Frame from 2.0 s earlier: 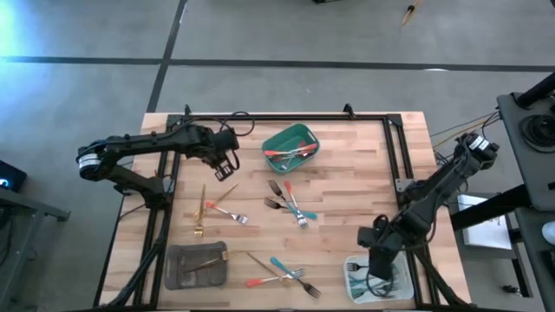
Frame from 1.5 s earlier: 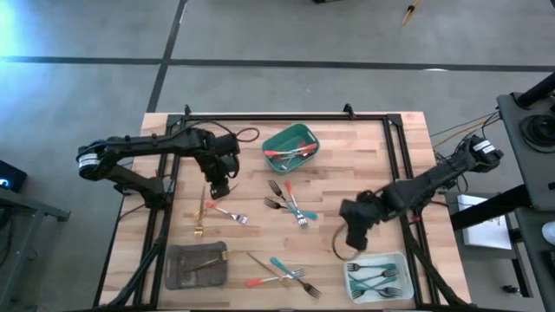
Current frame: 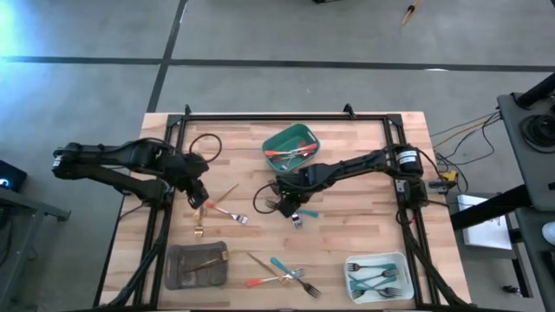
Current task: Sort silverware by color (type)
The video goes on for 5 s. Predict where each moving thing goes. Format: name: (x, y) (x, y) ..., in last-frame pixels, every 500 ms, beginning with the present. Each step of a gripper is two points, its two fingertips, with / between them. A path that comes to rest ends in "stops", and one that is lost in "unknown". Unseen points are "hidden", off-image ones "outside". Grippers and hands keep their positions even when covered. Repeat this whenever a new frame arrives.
red-handled silver fork: (292, 205) (292, 205) (292, 205) (292, 205) (288, 206) (285, 196) (285, 167) (286, 154) stops
teal-handled dark fork: (285, 200) (285, 200) (285, 200) (285, 200) (287, 205) (291, 209) (295, 212) stops
teal-handled dark fork: (291, 209) (291, 209) (291, 209) (291, 209) (285, 210) (281, 211) stops
robot's right gripper: (292, 202)/(295, 199) (292, 201)/(295, 198) (289, 203)/(292, 200) (290, 204)/(293, 202) (291, 204)/(293, 202) (294, 201)/(294, 200) (287, 167)/(287, 167) (287, 150)/(287, 150) (290, 147)/(289, 142) (297, 172)/(298, 169) (294, 192)/(297, 189)

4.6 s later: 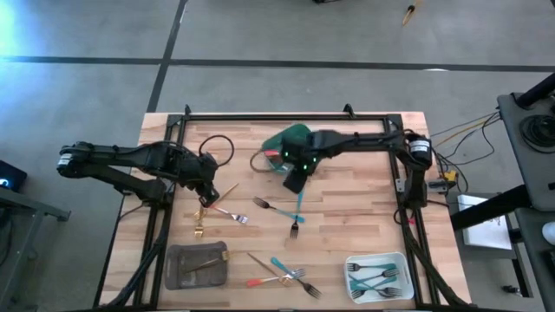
teal-handled dark fork: (297, 213) (297, 213) (297, 213) (297, 213) (295, 213) (292, 211) (289, 216) (300, 236) (336, 265) (366, 270) (377, 270)
robot's left gripper: (212, 185)/(212, 185) (212, 185)/(212, 185) (213, 185)/(213, 185) (210, 175)/(210, 175) (208, 172)/(208, 172) (205, 169)/(205, 169) (198, 166)/(198, 166) (188, 163)/(188, 163) (189, 159)/(189, 159) (207, 154)/(207, 154) (225, 162)/(225, 162)
robot's right gripper: (296, 179)/(298, 176) (295, 193)/(298, 191) (300, 202)/(304, 201) (294, 213)/(298, 213) (295, 213)/(298, 213) (296, 210)/(296, 210) (287, 209)/(287, 209) (293, 240)/(293, 240) (338, 267)/(338, 266) (368, 271)/(368, 271) (379, 271)/(379, 270)

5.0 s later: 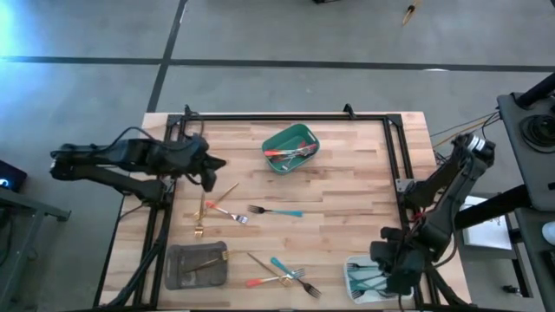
teal-handled dark fork: (275, 211) (275, 211) (275, 211) (275, 211) (275, 211) (275, 211) (275, 211) (275, 210) (276, 210) (294, 233) (335, 268)
robot's left gripper: (225, 162)/(225, 162) (233, 166)/(233, 166) (235, 171)/(235, 171) (232, 208)/(232, 208) (216, 222)/(216, 222) (202, 217)/(202, 217) (196, 204)/(196, 204) (196, 200)/(196, 200) (197, 200)/(197, 200) (201, 201)/(201, 201) (213, 203)/(213, 203)
robot's right gripper: (379, 271)/(379, 270) (386, 272)/(386, 270) (376, 270)/(377, 265) (334, 229)/(335, 224) (301, 210)/(304, 204) (275, 215)/(275, 208) (274, 212)/(275, 207) (275, 213)/(276, 209) (278, 213)/(278, 213) (286, 227)/(286, 227) (340, 273)/(340, 273)

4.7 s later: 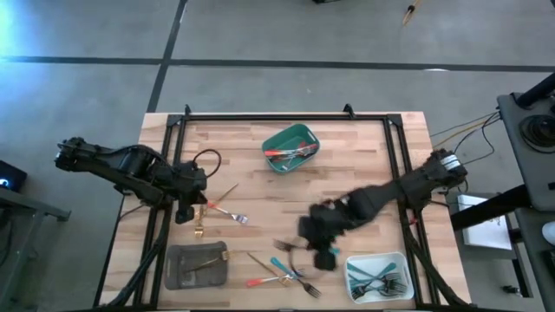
teal-handled dark fork: (306, 248) (355, 281) (378, 275) (383, 269) (380, 266) stops
robot's left gripper: (206, 202)/(206, 202) (218, 204)/(218, 204) (228, 209)/(228, 209) (233, 215)/(233, 215) (230, 220)/(230, 220) (222, 228)/(222, 228) (217, 230)/(217, 230) (214, 219)/(214, 219) (218, 214)/(218, 214) (205, 208)/(206, 209) (199, 195)/(205, 199)
robot's right gripper: (305, 246)/(305, 246) (357, 281)/(357, 281) (385, 273)/(385, 272) (386, 267)/(386, 266) (384, 275)/(382, 269) (368, 272)/(367, 267) (352, 256)/(352, 252) (342, 246)/(343, 241) (338, 241)/(341, 237) (331, 227)/(334, 224) (328, 224)/(331, 221)

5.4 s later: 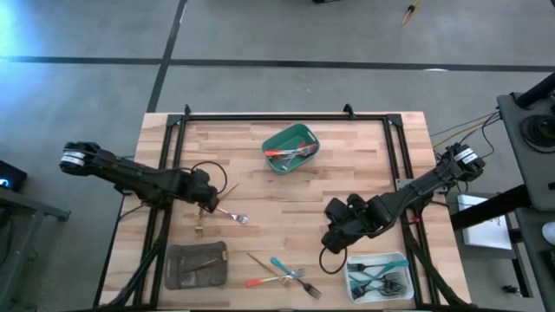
gold fork: (201, 211) (201, 211) (204, 210) (208, 215) (213, 234) (210, 254) (205, 265) (203, 269) stops
robot's left gripper: (199, 195)/(205, 199) (195, 200)/(202, 204) (200, 204)/(200, 204) (211, 200)/(211, 200) (226, 228)/(226, 228) (218, 256)/(218, 256) (220, 259)/(221, 264) (211, 215)/(213, 220) (212, 204)/(214, 208) (239, 198)/(241, 203) (255, 199)/(256, 203)
robot's right gripper: (328, 225)/(331, 221) (329, 225)/(331, 221) (331, 224)/(332, 219) (331, 223)/(333, 219) (331, 223)/(332, 218) (331, 221)/(332, 217) (329, 222)/(330, 217) (323, 217)/(324, 213) (315, 203)/(317, 199) (315, 198)/(317, 194) (315, 198)/(317, 194)

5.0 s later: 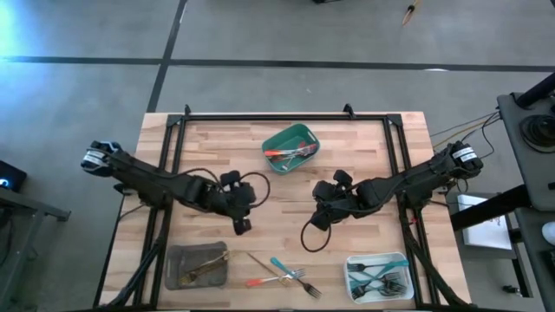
gold fork: (215, 208) (215, 208) (215, 208) (215, 208) (215, 208) (215, 208) (215, 208) (214, 206) (214, 204) (199, 227) (208, 253)
robot's left gripper: (255, 199)/(256, 203) (256, 194)/(257, 199) (253, 197)/(254, 202) (256, 200)/(256, 204) (240, 203)/(241, 207) (213, 205)/(214, 209) (207, 208)/(208, 211) (207, 209)/(208, 210) (212, 208)/(212, 208) (207, 241)/(207, 241) (197, 260)/(197, 260)

